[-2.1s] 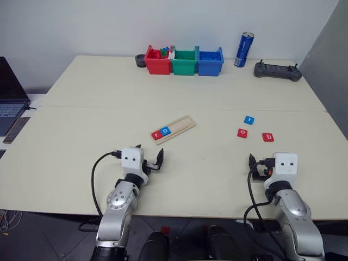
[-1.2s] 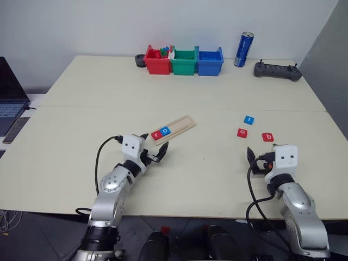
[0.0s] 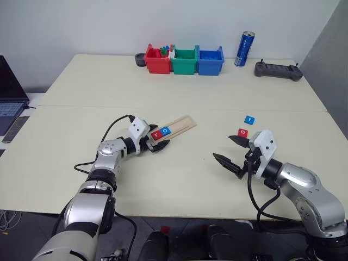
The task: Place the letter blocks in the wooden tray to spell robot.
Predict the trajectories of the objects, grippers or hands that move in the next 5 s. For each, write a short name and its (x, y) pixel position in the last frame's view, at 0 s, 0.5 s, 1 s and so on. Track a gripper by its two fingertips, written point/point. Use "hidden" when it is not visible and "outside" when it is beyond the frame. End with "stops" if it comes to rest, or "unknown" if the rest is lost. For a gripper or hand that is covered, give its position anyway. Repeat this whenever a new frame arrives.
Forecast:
wooden tray: (173, 130) (173, 130) (188, 138) (207, 147) (219, 153) (219, 154) stops
red letter r block: (157, 135) (157, 135) (170, 142) (187, 149) (198, 154) stops
blue letter o block: (165, 131) (165, 131) (179, 138) (197, 147) (208, 152) stops
left gripper: (158, 126)/(170, 140) (159, 127)/(170, 140) (175, 133)/(183, 148) (194, 141)/(200, 158) (206, 145)/(210, 164) (206, 146)/(209, 165) (206, 146)/(209, 165) (206, 145)/(209, 166) (194, 132)/(199, 153) (188, 141)/(197, 161) (188, 143)/(197, 162)
right gripper: (213, 153)/(228, 136) (213, 152)/(228, 135) (216, 155)/(232, 138) (220, 159)/(236, 141) (223, 161)/(239, 143) (223, 160)/(239, 142) (223, 159)/(239, 142) (222, 159)/(238, 141) (224, 158)/(241, 141) (234, 153)/(252, 139) (240, 150)/(258, 138)

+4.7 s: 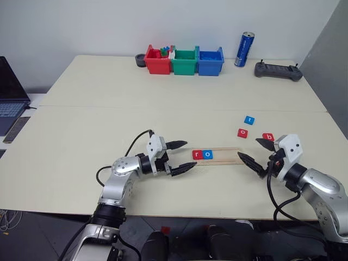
red letter b block: (268, 137) (268, 137) (268, 137) (268, 137) (268, 137) (271, 146) (271, 156) (270, 159) (270, 159) (270, 159) (263, 156)
right gripper: (237, 152)/(255, 139) (242, 149)/(260, 137) (249, 146)/(268, 136) (257, 141)/(276, 136) (261, 138)/(276, 135) (265, 146)/(277, 144) (262, 154)/(279, 150) (262, 153)/(283, 144) (264, 158)/(279, 147) (267, 162)/(274, 149) (263, 162)/(266, 153)

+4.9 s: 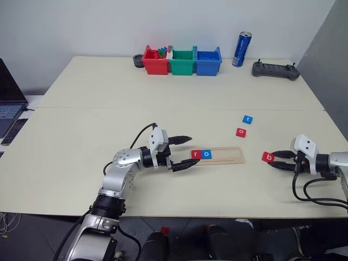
red letter b block: (268, 157) (243, 154) (218, 151) (219, 152) stops
right gripper: (268, 163)/(271, 153) (243, 160)/(246, 150) (218, 157)/(221, 146) (219, 158)/(220, 147) (219, 160)/(220, 148) (219, 157)/(221, 141) (217, 150)/(220, 136) (213, 145)/(214, 142) (217, 141)/(217, 138) (226, 132)/(233, 126) (232, 136)/(248, 123)

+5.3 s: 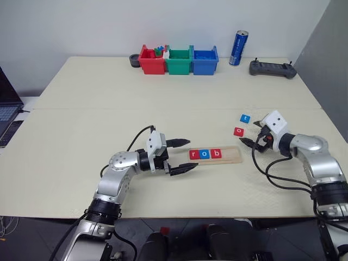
red letter o block: (239, 132) (239, 132) (238, 132) (237, 131) (272, 134) (268, 166) (267, 169) (268, 169) (269, 170) (259, 158) (242, 146)
left gripper: (191, 141)/(198, 164) (190, 142)/(198, 164) (189, 142)/(198, 164) (190, 142)/(198, 164) (192, 147)/(201, 169) stops
right gripper: (239, 138)/(253, 123) (233, 140)/(244, 125) (231, 139)/(239, 126) (233, 135)/(238, 128) (267, 138)/(275, 133) (262, 167)/(274, 165) (259, 173)/(272, 164) (262, 174)/(269, 159) (265, 177)/(265, 155) (255, 164)/(256, 148) (239, 153)/(240, 141)

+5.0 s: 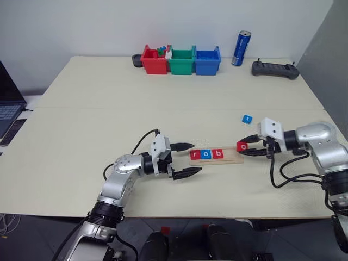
red letter o block: (242, 146) (236, 148) (230, 150) (229, 152) stops
right gripper: (239, 153)/(240, 141) (233, 154)/(233, 143) (228, 156)/(227, 145) (229, 155)/(228, 139) (229, 146)/(230, 133) (225, 143)/(226, 138) (224, 144)/(224, 141) (224, 146)/(224, 145) (231, 144)/(232, 140) (241, 139)/(243, 132) (239, 145)/(240, 140)

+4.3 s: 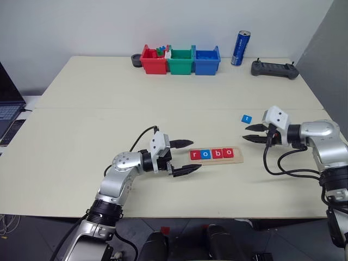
right gripper: (242, 136)/(245, 128) (240, 142)/(242, 137) (238, 149)/(238, 145) (235, 153)/(235, 151) (234, 152)/(234, 151) (238, 143)/(238, 140) (244, 121)/(253, 115) (244, 111)/(260, 105) (241, 114)/(259, 108) (237, 117)/(255, 112) (235, 116)/(250, 113)

